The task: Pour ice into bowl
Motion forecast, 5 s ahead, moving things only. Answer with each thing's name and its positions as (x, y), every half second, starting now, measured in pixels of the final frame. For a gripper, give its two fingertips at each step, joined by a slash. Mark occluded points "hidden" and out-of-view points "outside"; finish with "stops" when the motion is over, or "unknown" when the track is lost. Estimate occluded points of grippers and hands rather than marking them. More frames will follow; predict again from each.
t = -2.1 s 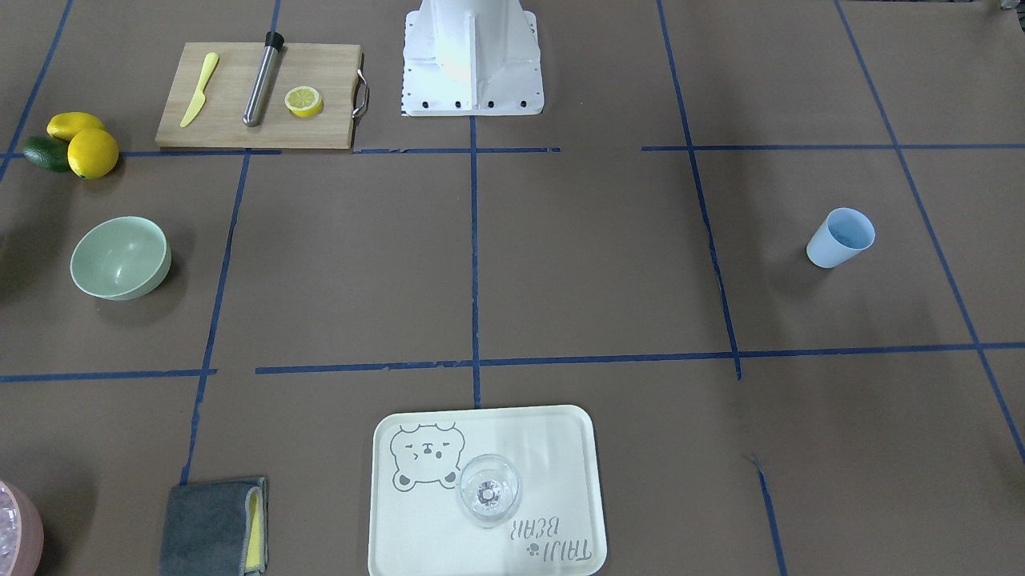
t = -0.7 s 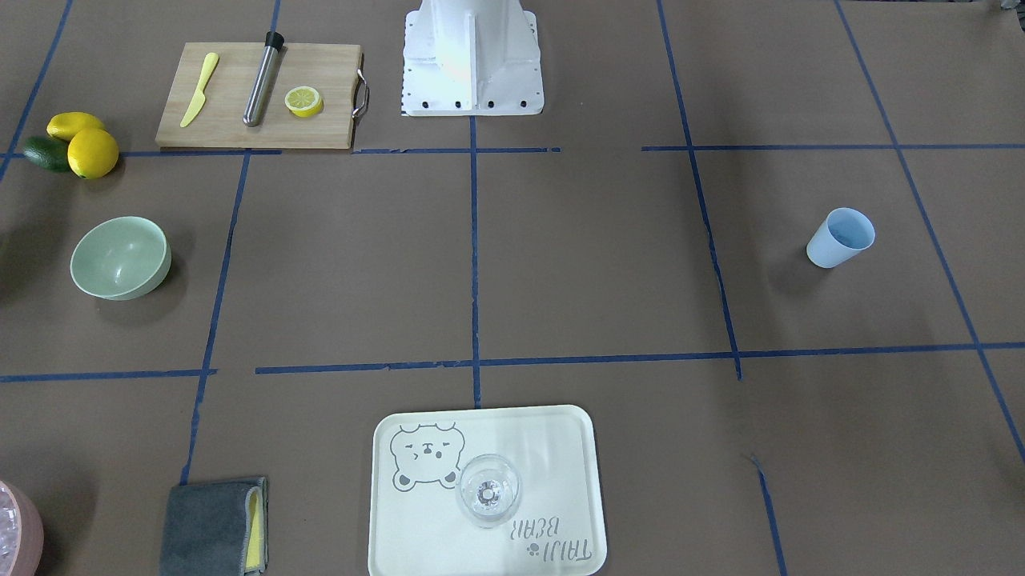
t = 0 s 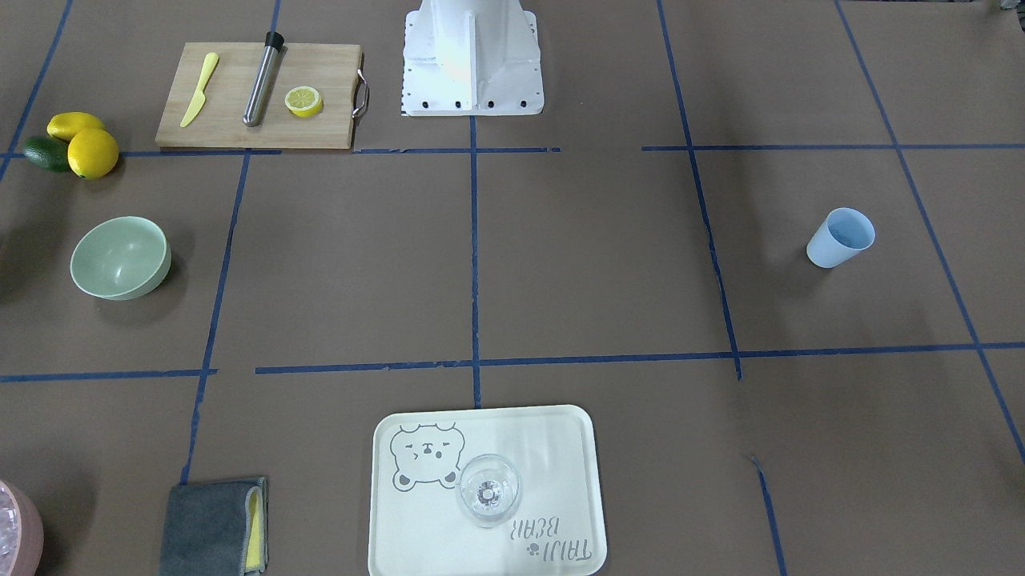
green bowl: (120, 259) (120, 259) (120, 259) (120, 259) (120, 259) (120, 259) (127, 260) (175, 255) (246, 244) (323, 235) (443, 236)
robot's left gripper: outside outside outside/(1019, 160) outside/(1005, 152) stops
robot's right gripper: outside outside outside (6, 208)/outside (78, 235)/(22, 243) (123, 256)/(72, 261) (123, 277)/(98, 278) (116, 272)/(109, 273) (150, 264)/(146, 264) (303, 246)/(299, 246) (452, 222)/(448, 222)

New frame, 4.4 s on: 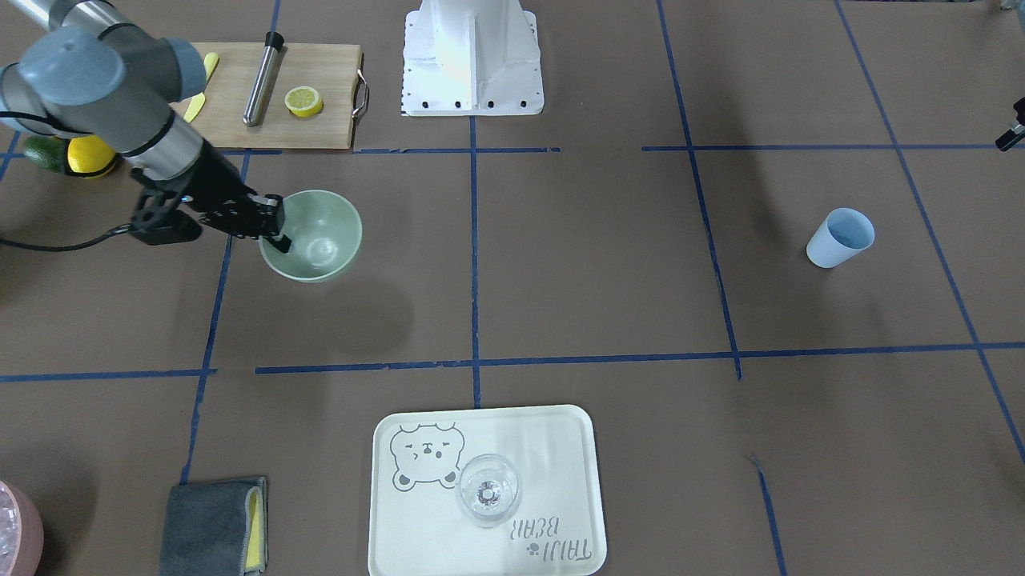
green bowl: (311, 235) (431, 236) (545, 237) (546, 241) stops
robot's left gripper: outside/(1001, 148) outside/(1000, 148) outside/(999, 147) outside/(999, 145) outside/(999, 145) outside/(984, 158) (970, 184)/(923, 173) (941, 167)/(893, 158) (899, 179)/(853, 176) (851, 187)/(806, 188) (854, 206)/(810, 209)
robot's right gripper: (285, 249)/(281, 249) (442, 221)/(438, 221) (510, 240)/(506, 240) (518, 246)/(514, 245) (532, 245)/(499, 240) (504, 225)/(455, 220) (380, 218)/(332, 213) (321, 225)/(272, 220) stops

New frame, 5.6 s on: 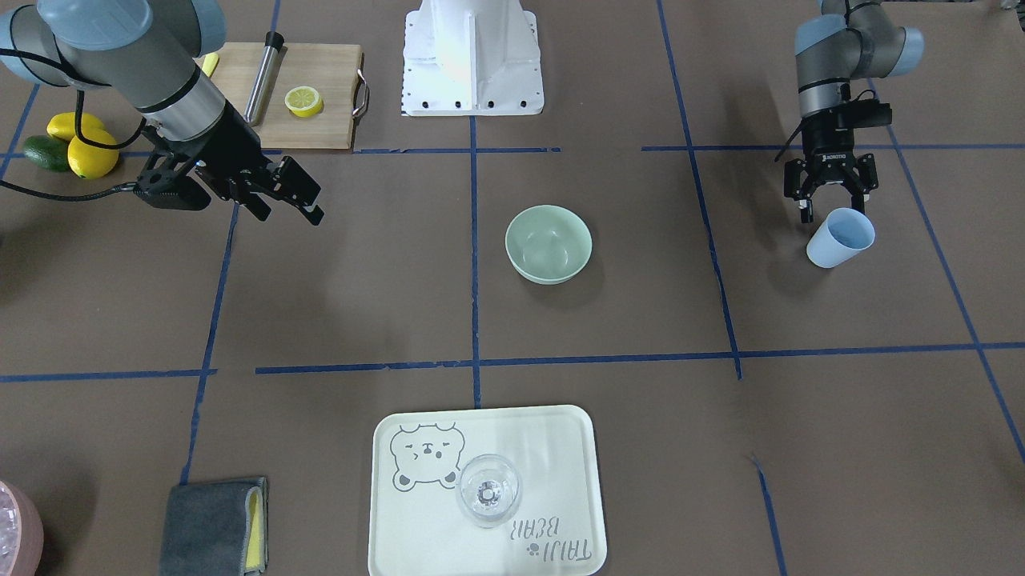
light blue cup: (839, 237) (839, 237) (839, 238) (840, 239) (841, 241) (821, 237) (785, 228) (741, 225) (681, 233) (621, 240) (606, 243)
robot's left gripper: (856, 219)/(808, 224) (850, 232)/(801, 237) (862, 239)/(813, 246) (864, 249)/(814, 257) (863, 256)/(823, 263) (861, 254)/(822, 257) (827, 251)/(785, 250) (758, 242)/(711, 236) (679, 247)/(631, 243) (627, 259)/(593, 256) (602, 262)/(583, 258)
robot's right gripper: (319, 221)/(270, 217) (319, 221)/(270, 217) (319, 222)/(270, 218) (321, 222)/(272, 218) (323, 222)/(274, 217) (324, 220)/(276, 216) (323, 221)/(274, 217) (314, 224)/(265, 219) (303, 227)/(255, 221) (297, 229)/(249, 222) (296, 230)/(248, 223)

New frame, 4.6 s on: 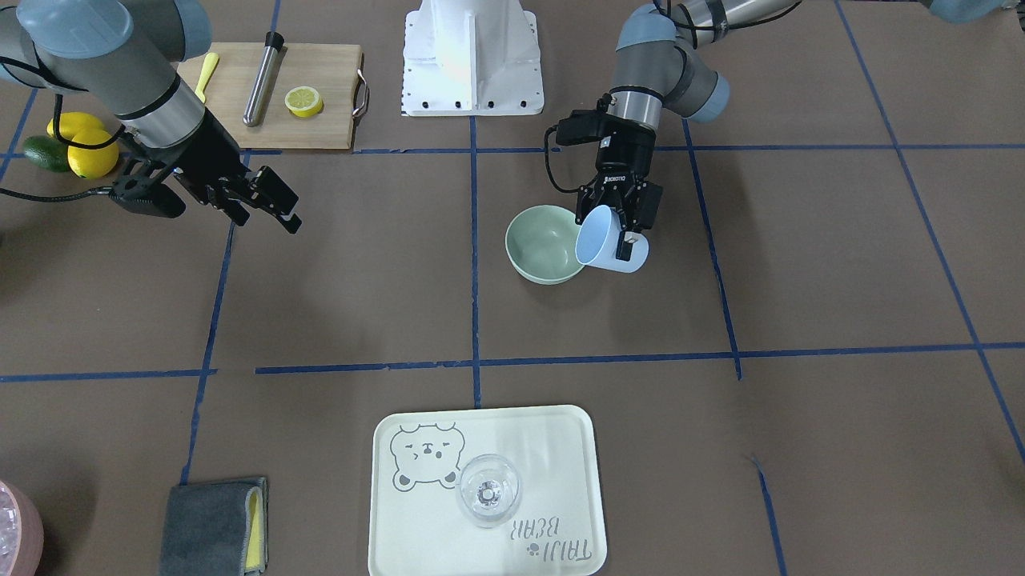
light blue cup: (610, 242) (605, 244) (603, 244) (603, 242) (602, 236) (600, 229) (609, 223) (668, 218) (727, 216) (786, 221) (830, 225)
robot's left gripper: (620, 260)/(590, 257) (601, 262)/(584, 258) (596, 264)/(590, 262) (588, 261)/(596, 260) (584, 255)/(600, 251) (581, 247)/(599, 245) (596, 242)/(600, 240) (660, 234)/(631, 233) (760, 236)/(715, 235) (827, 236)/(783, 239) (861, 244)/(824, 248)

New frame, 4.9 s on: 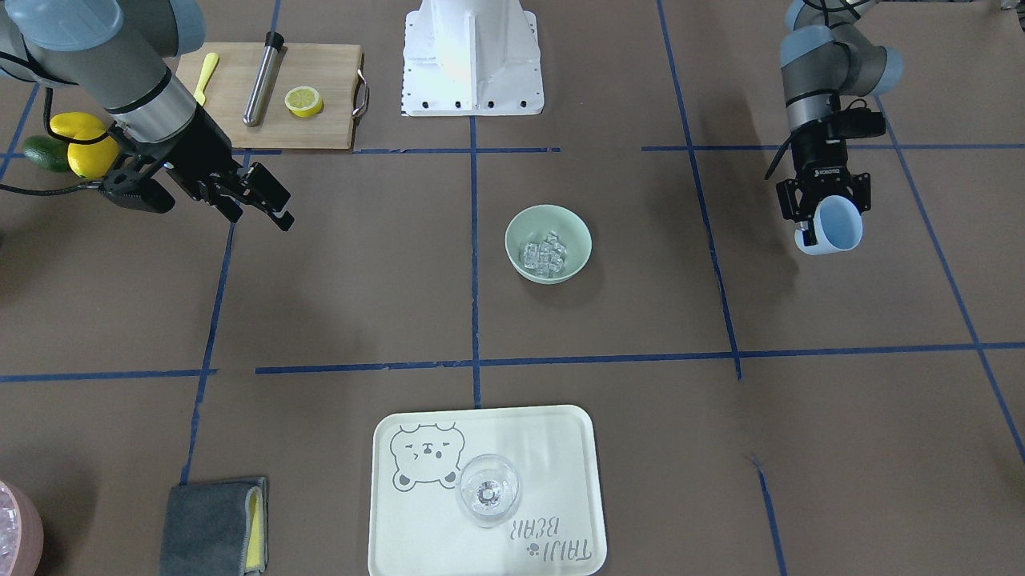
robot's left gripper: (850, 243)/(812, 246) (874, 243)/(837, 248) (861, 239)/(825, 243) (854, 239)/(818, 242) (852, 239)/(816, 242) (854, 234)/(805, 238) (848, 227)/(798, 230) (837, 213)/(788, 213) (827, 194)/(776, 186) (849, 172)/(797, 161) (916, 175)/(857, 163)

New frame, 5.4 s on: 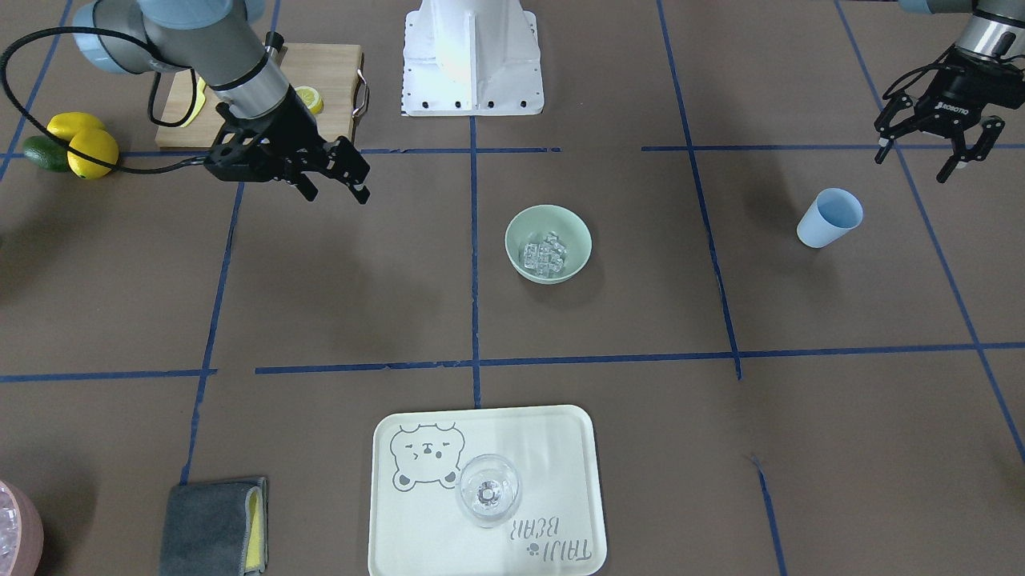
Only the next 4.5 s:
green bowl: (548, 245) (548, 245) (548, 245) (548, 245) (548, 245) (548, 245) (548, 245) (552, 244) (470, 234) (389, 224)
ice cubes: (543, 254) (543, 254) (543, 254) (543, 254) (543, 254) (543, 254) (543, 254) (547, 255) (472, 245) (396, 234)
robot's left gripper: (938, 181)/(879, 164) (969, 208)/(907, 190) (984, 224)/(921, 207) (986, 225)/(922, 208) (986, 223)/(922, 206) (986, 222)/(922, 205) (986, 222)/(923, 205) (986, 222)/(923, 206) (983, 227)/(920, 210) (996, 251)/(932, 237)
robot's right gripper: (363, 201)/(314, 199) (449, 192)/(400, 187) (505, 210)/(456, 203) (526, 238)/(478, 230) (524, 243)/(479, 240) (522, 245)/(486, 244) (527, 249)/(498, 248) (520, 249)/(512, 249) (501, 238)/(499, 238) (378, 226)/(375, 226)

